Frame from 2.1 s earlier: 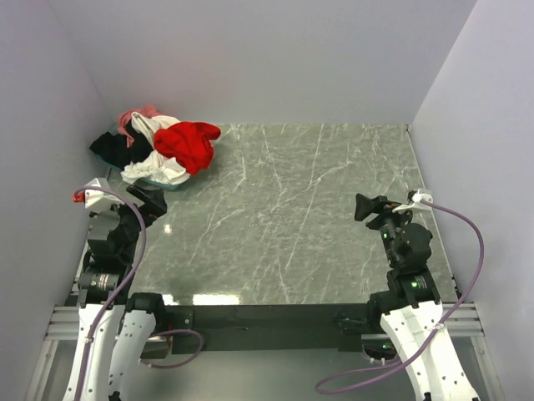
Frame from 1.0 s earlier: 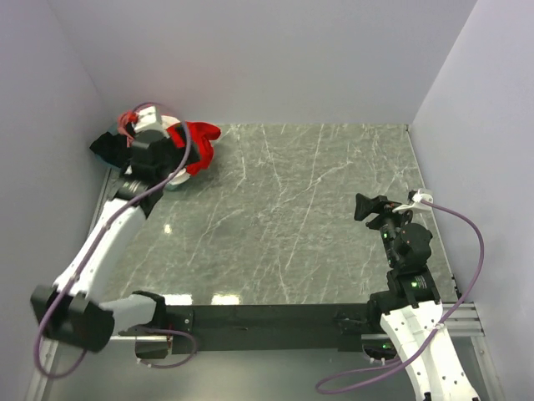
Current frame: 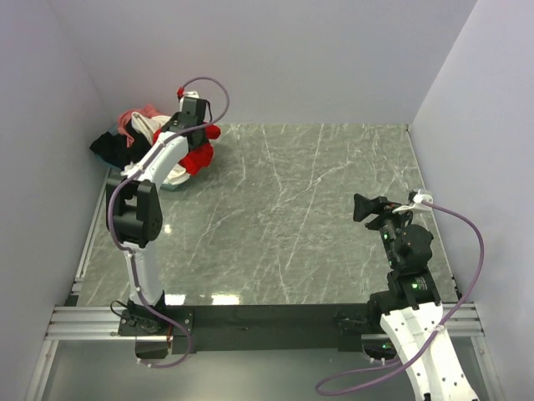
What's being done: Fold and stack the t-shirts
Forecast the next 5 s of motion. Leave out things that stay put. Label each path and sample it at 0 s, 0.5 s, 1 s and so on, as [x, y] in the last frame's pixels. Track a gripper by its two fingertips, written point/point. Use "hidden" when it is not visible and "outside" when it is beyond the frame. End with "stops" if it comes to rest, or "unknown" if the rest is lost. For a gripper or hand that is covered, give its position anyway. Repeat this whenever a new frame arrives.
red t-shirt: [188, 145] [184, 124] [203, 102] [240, 116] [289, 195] [287, 219] [287, 219] [287, 219] [279, 219] [268, 218] [268, 219]
robot's left gripper: [194, 141]/[194, 141] [161, 89]/[161, 89] [187, 53]/[187, 53] [248, 47]/[248, 47] [237, 160]/[253, 155] [216, 209]/[237, 202] [250, 216]/[271, 212] [274, 205]/[274, 205] [250, 172]/[250, 172] [197, 199]/[216, 192] [226, 225]/[241, 225]
robot's right gripper: [357, 194]/[377, 198] [356, 194]/[376, 198] [355, 194]/[375, 198] [355, 194]/[375, 198] [357, 195]/[378, 199] [334, 203]/[351, 207] [327, 211]/[344, 215] [324, 212]/[340, 217] [317, 218]/[332, 223] [315, 212]/[329, 216] [316, 208]/[330, 213]

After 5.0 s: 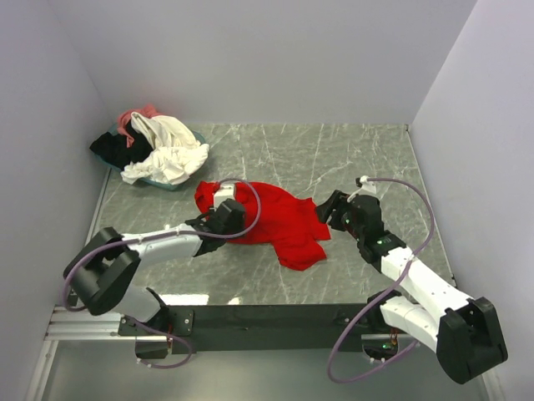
red t-shirt: [268, 219] [268, 219] [268, 219] [268, 218] [267, 220] [257, 218] [247, 216] [241, 228] [238, 242] stops
robot's left gripper: [227, 227]/[241, 226] [241, 229]/[255, 230] [246, 230]/[247, 230] [241, 213]/[241, 213] [231, 205]/[231, 205] [208, 187]/[208, 187] [191, 169]/[191, 169] [184, 158]/[184, 158] [173, 169]/[173, 169] stops
robot's right gripper: [316, 208]/[330, 213] [315, 211]/[329, 215] [314, 211]/[328, 215] [309, 222]/[323, 226] [302, 215]/[315, 219] [305, 215]/[305, 215] [289, 218]/[289, 218] [235, 301]/[236, 300] [275, 231]/[292, 228] [292, 235]/[309, 235] [294, 231]/[302, 231]

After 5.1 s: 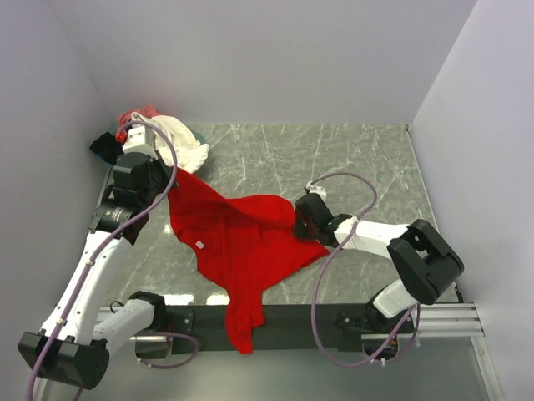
red t-shirt: [238, 242] [257, 222] [279, 176] [267, 208] [267, 208] [273, 204] [278, 201] [277, 181] [276, 176] [290, 225] [288, 118]
robot's left gripper: [171, 170]/[171, 170] [171, 163]/[171, 163] [163, 133]/[163, 133] [178, 181]/[178, 181] [178, 183]/[178, 183] [177, 184]/[177, 184] [175, 184]/[175, 184] [139, 121]/[139, 121] [84, 112]/[84, 112] [197, 101]/[197, 101] [187, 27]/[187, 27]
robot's right gripper: [295, 230]/[301, 231] [319, 193]/[319, 193] [331, 164]/[335, 164] [301, 218]/[317, 218] [293, 228]/[304, 228] [280, 206]/[280, 206] [296, 188]/[296, 188] [372, 117]/[372, 117] [462, 128]/[462, 128] [369, 133]/[369, 133] [380, 63]/[380, 63]

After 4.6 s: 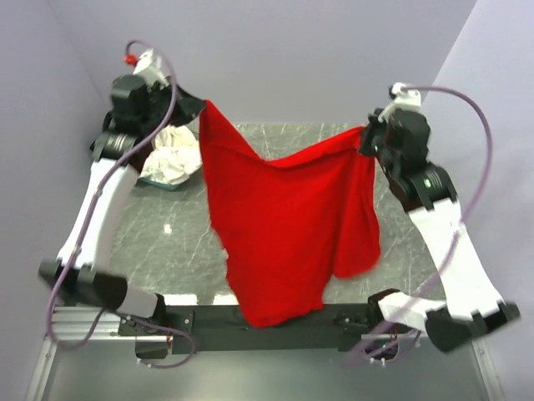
red t-shirt: [287, 219] [288, 94] [292, 156] [295, 183] [297, 183] [296, 183] [295, 183] [294, 183] stops
robot's left gripper: [205, 102]/[205, 102] [178, 35]/[178, 35] [245, 226]/[247, 226] [236, 218]/[253, 217] [253, 224]/[273, 224] [249, 239]/[268, 239] [233, 246]/[252, 245] [225, 259]/[246, 257] [232, 267]/[253, 266] [245, 268]/[251, 268] [241, 266]/[241, 266]
robot's right gripper: [363, 130]/[363, 130] [388, 61]/[388, 61] [340, 185]/[352, 183] [329, 187]/[349, 186] [311, 209]/[328, 211] [285, 231]/[302, 230] [273, 235]/[290, 233] [273, 240]/[290, 238] [281, 229]/[300, 228] [294, 227]/[315, 226] [298, 231]/[318, 231]

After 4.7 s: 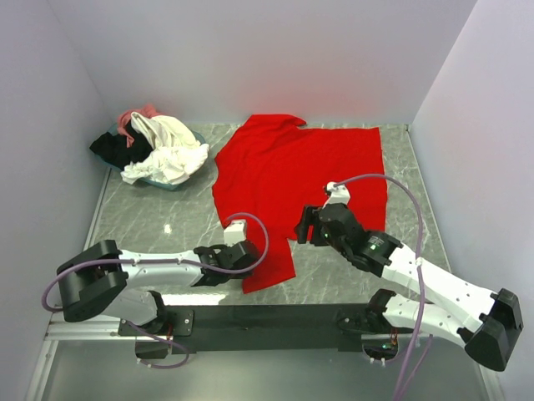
red t-shirt: [294, 185] [291, 188] [289, 191] [289, 195] [290, 199] stops
robot's left gripper: [247, 267]/[247, 267] [239, 258]/[239, 258] [236, 256]/[236, 256] [234, 268]/[234, 268] [238, 271]/[238, 271] [242, 250]/[242, 250] [242, 239]/[242, 239] stops
robot's right gripper: [296, 228]/[316, 228] [298, 237]/[319, 237] [312, 228]/[332, 233] [305, 225]/[324, 229] [305, 235]/[323, 239] [316, 238]/[336, 246] [345, 245]/[368, 262] [363, 249]/[382, 270] [364, 251]/[379, 270] [362, 254]/[374, 270] [361, 262]/[370, 275]

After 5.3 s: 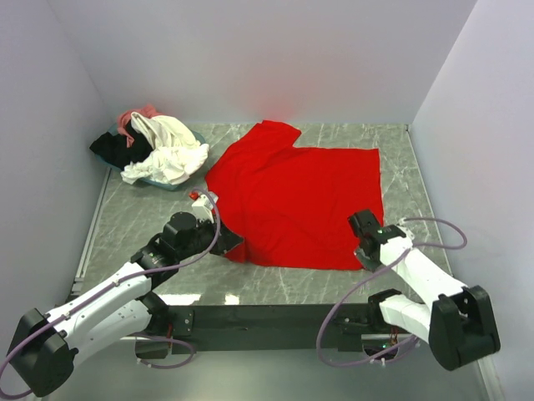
robot's right gripper: [367, 263]/[367, 263] [347, 237]/[354, 241] [357, 242]/[370, 253] [357, 254]/[369, 264] [357, 250]/[368, 260] [362, 256]/[362, 256] [377, 238]/[377, 238] [370, 229]/[370, 229] [345, 224]/[357, 227] [344, 219]/[356, 223] [343, 219]/[355, 223]

